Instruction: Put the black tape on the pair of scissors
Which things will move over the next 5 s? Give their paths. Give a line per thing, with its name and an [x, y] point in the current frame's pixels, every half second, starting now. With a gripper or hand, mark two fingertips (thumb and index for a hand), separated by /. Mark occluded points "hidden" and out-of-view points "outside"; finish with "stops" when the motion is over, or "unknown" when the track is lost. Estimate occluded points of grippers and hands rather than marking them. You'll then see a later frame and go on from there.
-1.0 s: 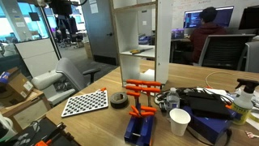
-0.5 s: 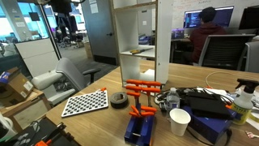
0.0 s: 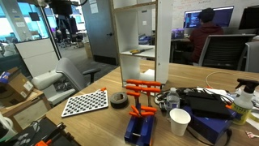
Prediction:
black tape roll: [119, 100] [119, 100] [119, 100] [119, 100] [119, 100] [119, 100] [119, 100] [119, 100] [119, 100] [117, 100] [115, 96]
gripper: [75, 42]/[66, 39] [84, 50]/[78, 46] [97, 74]/[95, 69] [107, 92]/[108, 86] [114, 95]/[115, 87] [113, 99]/[115, 91] [113, 105]/[115, 97] [115, 109]/[116, 100] [117, 108]/[117, 102] [118, 106]/[118, 104] [116, 103]/[116, 101]

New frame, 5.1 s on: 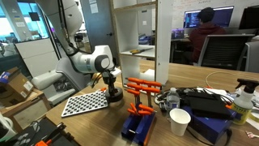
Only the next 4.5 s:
black tape roll: [114, 94] [110, 78] [113, 60] [120, 42] [131, 35] [139, 40] [142, 48] stops
human hand: outside outside outside outside [12, 58]/[18, 62] [21, 61]/[25, 66] [21, 58]/[23, 65] [9, 62]/[8, 67] outside outside
gripper: [114, 100]/[114, 97] [111, 82]/[111, 80] [118, 54]/[117, 53] [122, 42]/[121, 42] [137, 29]/[135, 29] [143, 40]/[140, 40] [145, 38]/[139, 38] [145, 38]/[139, 38] [138, 36]/[133, 37] [116, 31]/[113, 33]

